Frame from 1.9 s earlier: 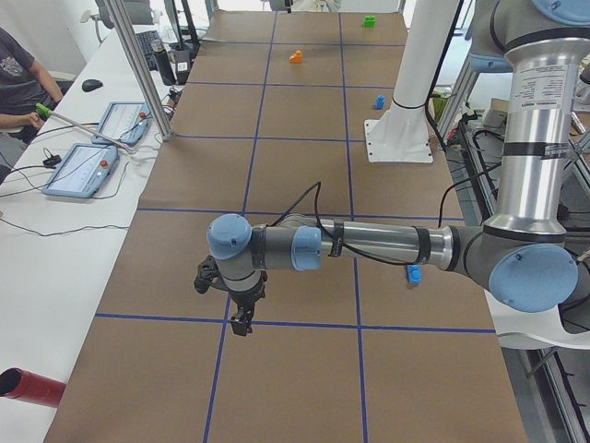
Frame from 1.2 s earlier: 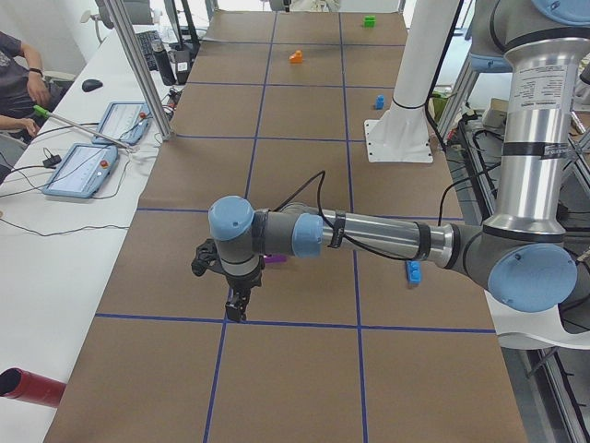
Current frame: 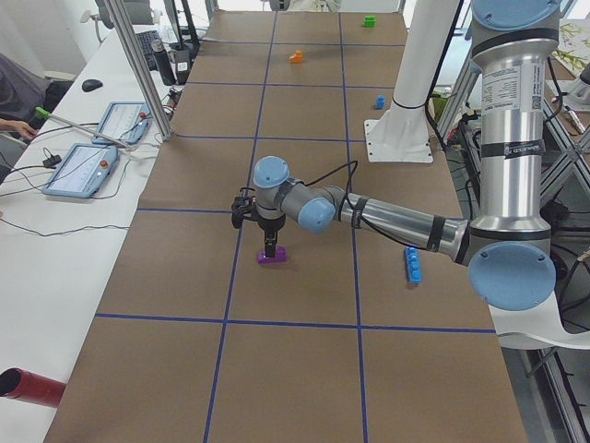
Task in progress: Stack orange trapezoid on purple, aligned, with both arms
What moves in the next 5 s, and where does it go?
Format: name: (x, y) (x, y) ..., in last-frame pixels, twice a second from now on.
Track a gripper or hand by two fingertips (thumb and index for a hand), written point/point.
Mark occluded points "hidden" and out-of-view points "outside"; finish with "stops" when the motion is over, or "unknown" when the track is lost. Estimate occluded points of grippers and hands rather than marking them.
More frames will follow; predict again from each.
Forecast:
purple trapezoid block: (272, 257) (272, 257) (272, 254) (271, 251) (270, 235) (269, 202) (271, 171) (272, 139) (273, 129) (274, 134) (274, 137)
robot's left gripper: (270, 256)/(272, 231) (276, 256)/(277, 234) (273, 263)/(274, 242) (277, 261)/(278, 247) (277, 242)/(278, 234) (272, 206)/(276, 199) (274, 158)/(280, 153) (272, 132)/(277, 128) (271, 135)/(276, 131) (273, 139)/(278, 136) (268, 139)/(281, 132)

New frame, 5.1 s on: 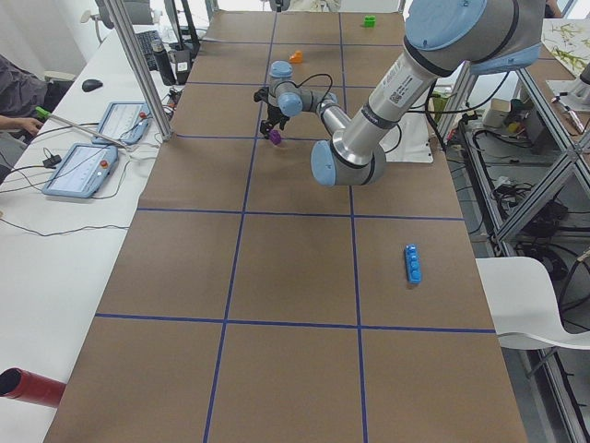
orange trapezoid block: (296, 57) (296, 57) (296, 57) (296, 57) hidden hidden hidden hidden hidden (261, 76) (267, 95)
robot's left gripper: (267, 139)/(281, 131) (256, 127)/(271, 117) (255, 118)/(269, 106) (255, 120)/(269, 108) (255, 122)/(269, 110) (255, 123)/(269, 111) (255, 122)/(269, 111) (254, 126)/(268, 114) (245, 150)/(259, 137) (245, 198)/(257, 182) (241, 234)/(256, 214)
robot's right gripper: (280, 14)/(282, 8) (282, 21)/(284, 15) (292, 42)/(293, 34) (297, 54)/(298, 46) (295, 60)/(296, 52) (297, 62)/(297, 54) (298, 62)/(299, 58) (294, 58)/(294, 55) (270, 61)/(272, 58) (255, 84)/(259, 80) (264, 109)/(271, 106)

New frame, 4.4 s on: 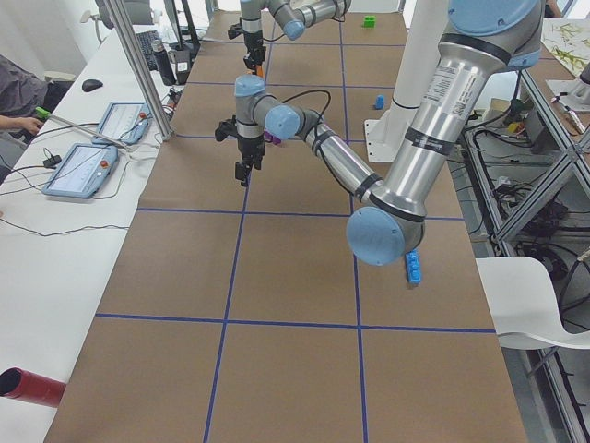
orange trapezoid block: (259, 71) (266, 90) (273, 109) (277, 124) stops
hand on the left: (41, 123)/(39, 133) (43, 118)/(43, 126) (45, 113)/(47, 119) (46, 109)/(50, 113) stops
robot's left gripper: (245, 185)/(257, 170) (241, 230)/(256, 211) (242, 237)/(257, 217) stops
robot's right gripper: (256, 77)/(260, 74) (261, 104)/(267, 101) (273, 123)/(280, 121) (273, 128)/(280, 125) (273, 128)/(280, 125) stops

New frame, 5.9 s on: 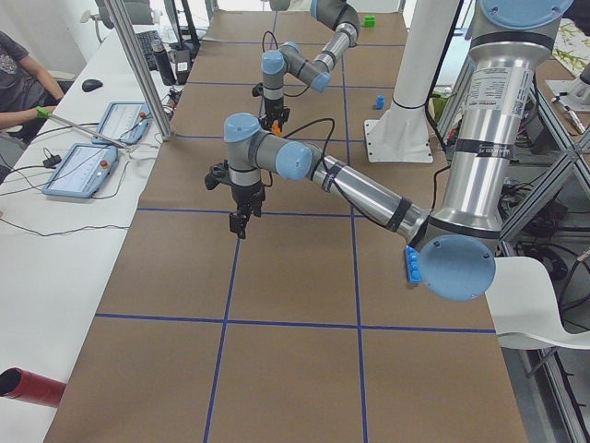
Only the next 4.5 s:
robot's left gripper: (242, 237)/(257, 217) (242, 237)/(257, 217) (245, 241)/(260, 221) (242, 266)/(259, 242) (246, 298)/(262, 269) (256, 329)/(269, 298) stops
robot's right gripper: (271, 135)/(278, 132) (261, 125)/(278, 118) (263, 83)/(278, 74) (268, 40)/(273, 30) (274, 14)/(275, 5) (287, 16)/(287, 8) (296, 15)/(297, 8) stops

